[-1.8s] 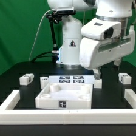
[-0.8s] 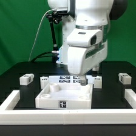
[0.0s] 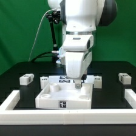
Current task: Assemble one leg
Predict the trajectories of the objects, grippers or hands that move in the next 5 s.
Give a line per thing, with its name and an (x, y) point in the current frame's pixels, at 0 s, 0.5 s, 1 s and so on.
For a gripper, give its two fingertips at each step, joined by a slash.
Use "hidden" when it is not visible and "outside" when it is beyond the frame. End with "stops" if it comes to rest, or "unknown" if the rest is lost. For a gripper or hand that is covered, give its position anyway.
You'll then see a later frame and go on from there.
white square tabletop: (66, 96) (66, 96) (66, 96) (66, 96) (65, 96) (63, 98) (69, 99) (79, 99) (91, 99) (102, 99) (104, 101)
gripper: (79, 88)/(83, 80) (73, 88)/(77, 80) (72, 90)/(75, 82) (69, 94)/(72, 86) (70, 91)/(71, 88) (70, 90)/(71, 89) (70, 90)/(70, 89) (73, 92)/(73, 91) (81, 92)/(80, 91) (101, 91)/(100, 91) (102, 94)/(101, 94)

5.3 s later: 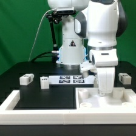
gripper: (102, 94)/(101, 94) (102, 98)/(100, 91) (103, 98)/(100, 90) (105, 81)/(104, 75) (103, 80)/(106, 75) (105, 78)/(118, 74) (113, 76)/(130, 74) (115, 74)/(131, 72) (114, 72)/(130, 70) (116, 74)/(131, 72) (115, 76)/(130, 74)

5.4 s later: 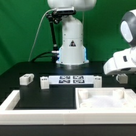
white table leg with markers: (122, 78) (122, 78) (122, 78) (122, 77) (122, 71) (122, 68) (124, 68) (125, 69) (124, 69) (126, 66) (127, 66)
gripper: (116, 76)/(131, 74) (116, 78)/(130, 76) (117, 78)/(128, 77) (119, 78)/(126, 77) (119, 74)/(125, 73) (119, 68)/(126, 66) (120, 70)/(128, 68) (121, 69)/(129, 67) (119, 65)/(127, 64) (119, 65)/(126, 64) (124, 64)/(132, 63)

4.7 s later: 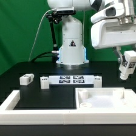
white table leg with markers: (128, 64) (127, 68) (131, 73) (130, 75) (130, 82) (130, 90) (129, 93) stops
gripper: (124, 62)/(132, 60) (124, 64)/(132, 63) (125, 70)/(135, 68) (126, 72)/(135, 70) (121, 82)/(131, 81) (124, 84)/(133, 83) (123, 89)/(132, 88) (123, 90)/(132, 89) (117, 91)/outside (120, 84)/outside (123, 86)/outside

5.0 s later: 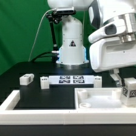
gripper: (123, 86)/outside (122, 85)/outside (128, 84)/outside (129, 84)/outside (127, 83)/outside (125, 84)/outside (124, 83)/(135, 84) (127, 82)/(135, 84) (125, 81)/outside (119, 84)/outside (123, 86)/outside

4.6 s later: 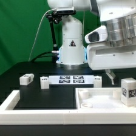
gripper: (119, 84)/outside (124, 86)/outside (123, 88)/outside (129, 87)/outside (128, 87)/outside (124, 86)/(135, 86) (122, 86)/(131, 87) (124, 85)/(128, 88) (121, 83)/(132, 89) (119, 85)/outside (118, 87)/outside

